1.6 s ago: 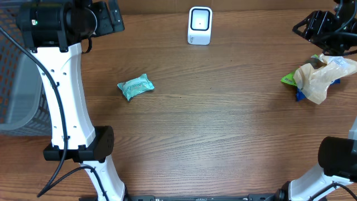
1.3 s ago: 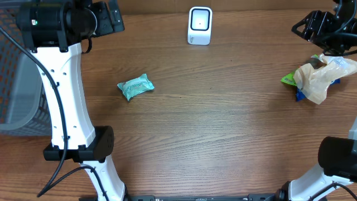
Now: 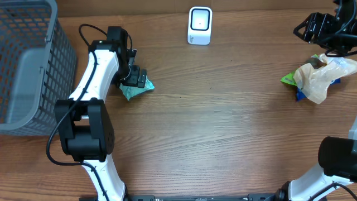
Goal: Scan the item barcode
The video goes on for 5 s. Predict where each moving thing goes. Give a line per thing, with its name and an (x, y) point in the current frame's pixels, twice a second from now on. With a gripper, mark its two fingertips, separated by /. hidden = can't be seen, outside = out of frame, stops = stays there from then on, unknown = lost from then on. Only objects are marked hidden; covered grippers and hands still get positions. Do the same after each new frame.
teal packet: (136, 87) (142, 85) hidden (160, 77) (160, 77) (164, 76) (165, 75) (170, 76) (176, 77) (186, 83) (192, 87)
robot's left gripper: (117, 82)/(142, 84) (129, 92)/(152, 94) (164, 91)/(185, 95) (120, 57)/(139, 51) (140, 80)/(141, 80) (159, 85)/(159, 85) (147, 80)/(147, 80) (153, 71)/(153, 71) (170, 71)/(170, 71) (183, 80)/(183, 80) (135, 68)/(145, 61)
robot's right gripper: (294, 32)/(315, 40) (294, 33)/(314, 42) (284, 28)/(304, 35) (234, 27)/(253, 30) (227, 34)/(246, 37) (227, 38)/(247, 41) (230, 40)/(249, 43) (231, 42)/(251, 45) (231, 43)/(251, 45) (231, 44)/(251, 48) (207, 61)/(228, 71)

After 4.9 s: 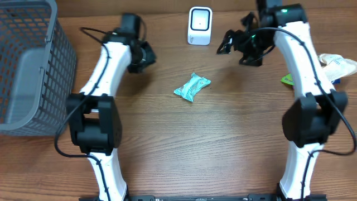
teal packet: (192, 87) (192, 87) (190, 88) (190, 87) (193, 72) (201, 37) (201, 24) hidden hidden (208, 6) (210, 6)
robot's left gripper: (145, 66)/(152, 61) (127, 71)/(143, 61) (126, 71)/(143, 61) (126, 72)/(143, 61) stops
robot's right gripper: (216, 54)/(237, 63) (188, 76)/(209, 83) (188, 82)/(203, 88) (192, 84)/(198, 87) (193, 68)/(198, 70) (205, 29)/(210, 30) (204, 19)/(212, 18) (205, 2)/(211, 0) outside outside (203, 3)/(206, 2)

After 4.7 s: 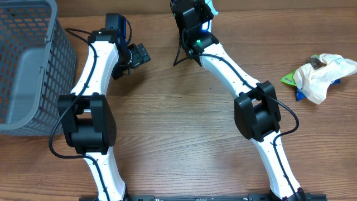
teal packet: (208, 6) (213, 6) (210, 8) (208, 8) (216, 7) (197, 13) (279, 30) (328, 67) (330, 81) (338, 101) (340, 107)
crumpled white pouch: (322, 77) (322, 77) (322, 77) (322, 77) (322, 77) (322, 77) (322, 77) (319, 77) (313, 79) (317, 86) (319, 89)
dark blue wrapper: (316, 88) (316, 88) (316, 88) (316, 88) (316, 88) (316, 88) (316, 88) (316, 88) hidden (308, 84) (308, 84)
robot's right gripper: (201, 2)/(204, 1) (206, 0)/outside (205, 5)/(207, 4) (203, 5)/(205, 5) (210, 2)/(212, 2) (195, 13)/(197, 13) (289, 15)/(292, 16) (348, 66)/(350, 68) (329, 67)/(344, 83) (346, 40)/outside (342, 35)/outside

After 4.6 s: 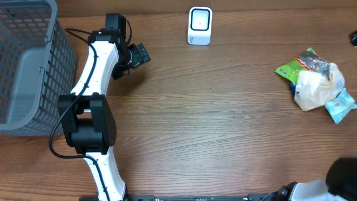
robot's left gripper: (124, 73)/(145, 60) (124, 73)/(145, 60) (124, 73)/(145, 60) (124, 73)/(145, 60) (124, 73)/(145, 60) (124, 73)/(145, 60) (124, 73)/(145, 60) (124, 73)/(145, 60) (124, 73)/(145, 60) (124, 73)/(145, 60) (116, 67)/(140, 55)
robot's right gripper: (354, 33)/outside (336, 35)/outside (328, 49)/outside (322, 63)/(356, 76) (314, 50)/(352, 58) (297, 79)/(334, 82) (279, 104)/(311, 105) (272, 111)/(302, 112) stops

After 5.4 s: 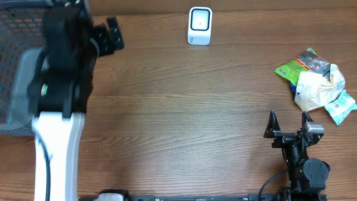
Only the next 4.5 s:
robot's left gripper: (75, 32)/(111, 23) (74, 87)/(109, 81) (91, 113)/(124, 112) (101, 117)/(132, 118) stops

